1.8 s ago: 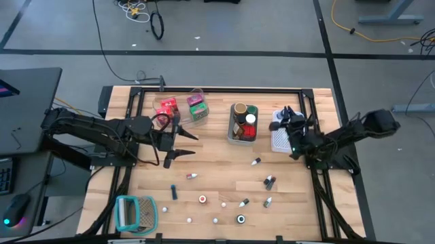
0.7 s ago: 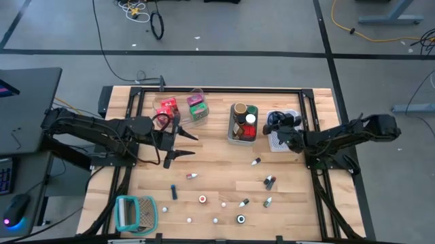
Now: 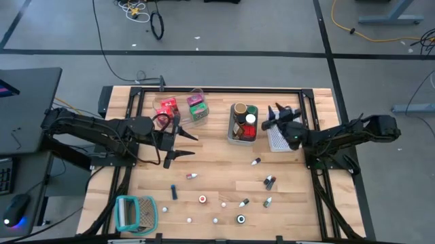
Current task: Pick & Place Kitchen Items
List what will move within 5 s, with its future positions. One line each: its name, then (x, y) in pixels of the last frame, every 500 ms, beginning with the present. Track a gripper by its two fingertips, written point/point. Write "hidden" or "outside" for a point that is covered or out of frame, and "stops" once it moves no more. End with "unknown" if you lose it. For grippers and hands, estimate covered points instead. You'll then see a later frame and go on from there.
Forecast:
dark bottle with white cap: (241, 219) (241, 219) (241, 219) (241, 219) (241, 219) (240, 217) (241, 193) (268, 121) (275, 116) (281, 111) (282, 111)
robot's left gripper: (198, 140)/(195, 153) (198, 141)/(195, 154) (201, 150)/(197, 163) (202, 164)/(197, 176) (199, 174)/(191, 187) stops
robot's right gripper: (268, 106)/(275, 104) (251, 145)/(249, 137) (252, 185)/(245, 176) (246, 222)/(238, 215) (240, 231)/(233, 225) (236, 227)/(235, 226) (229, 200)/(228, 198) (262, 114)/(264, 113) (279, 107)/(281, 107) (278, 105)/(280, 105) (284, 102)/(286, 102)

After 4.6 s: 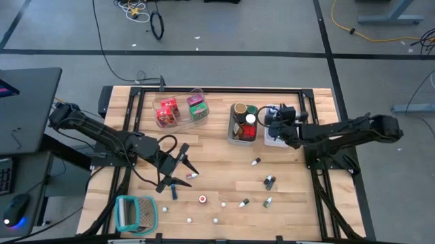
red bottle with white cap: (203, 199) (203, 199) (203, 199) (203, 199) (203, 199) (203, 199) (203, 199) (203, 199) (208, 194) (215, 184) (231, 161)
robot's left gripper: (199, 174)/(192, 186) (199, 174)/(192, 186) (199, 174)/(192, 186) (199, 174)/(192, 186) (199, 174)/(192, 186) (199, 174)/(192, 186) (206, 181)/(199, 193) (206, 195)/(200, 205) (206, 199)/(204, 202) (221, 182)/(220, 184) (235, 155)/(234, 157)
robot's right gripper: (281, 104)/(282, 104) (284, 101)/(286, 101) (277, 101)/(279, 101) (274, 96)/(279, 96) (249, 107)/(253, 104) (237, 144)/(236, 139) (238, 154)/(236, 149) (238, 155)/(237, 150) (238, 155)/(237, 150) (238, 155)/(237, 150) (239, 160)/(237, 152)

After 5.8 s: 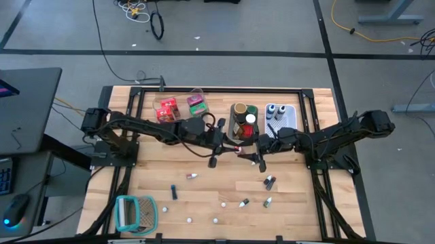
red bottle with white cap: (238, 150) (239, 149) (239, 146) (241, 136) (261, 121) (268, 115) (269, 114) (266, 114) (267, 113) (273, 114) (274, 114)
robot's left gripper: (239, 147)/(239, 149) (240, 145)/(239, 149) (239, 134)/(239, 144) (223, 118)/(227, 131) (206, 114)/(211, 127) (206, 115)/(211, 127) (208, 116)/(212, 128) (209, 119)/(213, 132) (210, 122)/(213, 135) stops
robot's right gripper: (237, 156)/(236, 147) (237, 155)/(236, 147) (237, 151)/(236, 143) (238, 141)/(240, 133) (255, 122)/(260, 117) (270, 117)/(276, 114) (267, 117)/(274, 114) (263, 118)/(269, 115) (265, 117)/(270, 112) (268, 119)/(273, 115) (269, 119)/(274, 115)

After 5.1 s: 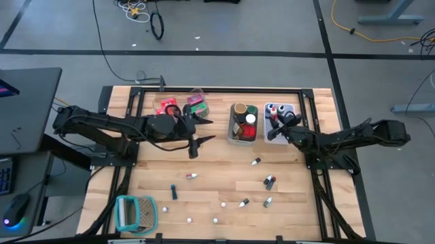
robot's left gripper: (213, 122)/(215, 136) (214, 122)/(216, 136) (214, 123)/(216, 136) (213, 126)/(214, 140) (196, 126)/(198, 140) (193, 136)/(195, 149) (194, 127)/(197, 140) (194, 123)/(197, 135) stops
robot's right gripper: (269, 117)/(275, 114) (266, 118)/(273, 114) (266, 115)/(274, 111) (248, 119)/(252, 110) (236, 155)/(234, 144) (247, 180)/(245, 171) (273, 192)/(269, 183) (274, 189)/(269, 181) (268, 186)/(268, 183) (253, 178)/(253, 176) (261, 132)/(263, 130)

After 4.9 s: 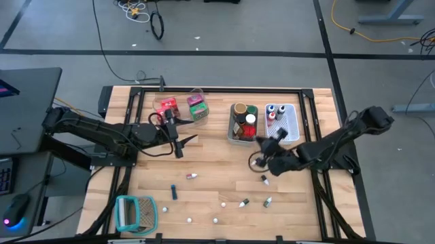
robot's left gripper: (194, 122)/(197, 134) (195, 123)/(198, 136) (195, 123)/(198, 135) (195, 123)/(198, 136) (197, 131)/(199, 144) (197, 130)/(199, 143) (197, 130)/(199, 143) (197, 131)/(199, 144) (199, 139)/(198, 152) stops
robot's right gripper: (256, 140)/(257, 137) (275, 127)/(278, 125) (273, 127)/(279, 123) (251, 140)/(255, 132) (251, 168)/(251, 159) (255, 166)/(255, 157) (255, 166)/(255, 161) (248, 161)/(249, 157) (272, 129)/(274, 126) (281, 131)/(285, 128) (273, 126)/(279, 121)

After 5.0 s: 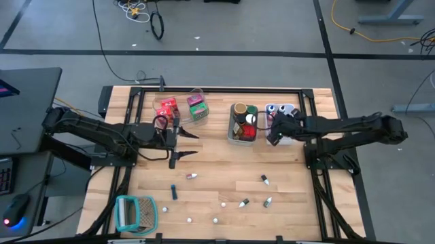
robot's right gripper: (273, 126)/(279, 121) (256, 142)/(260, 136) (258, 168)/(261, 162) (260, 184)/(265, 178) (265, 183)/(271, 177) (267, 181)/(270, 177) (264, 179)/(265, 178) (260, 177)/(262, 173) (258, 172)/(259, 163) (264, 169)/(265, 161) (269, 167)/(272, 158)

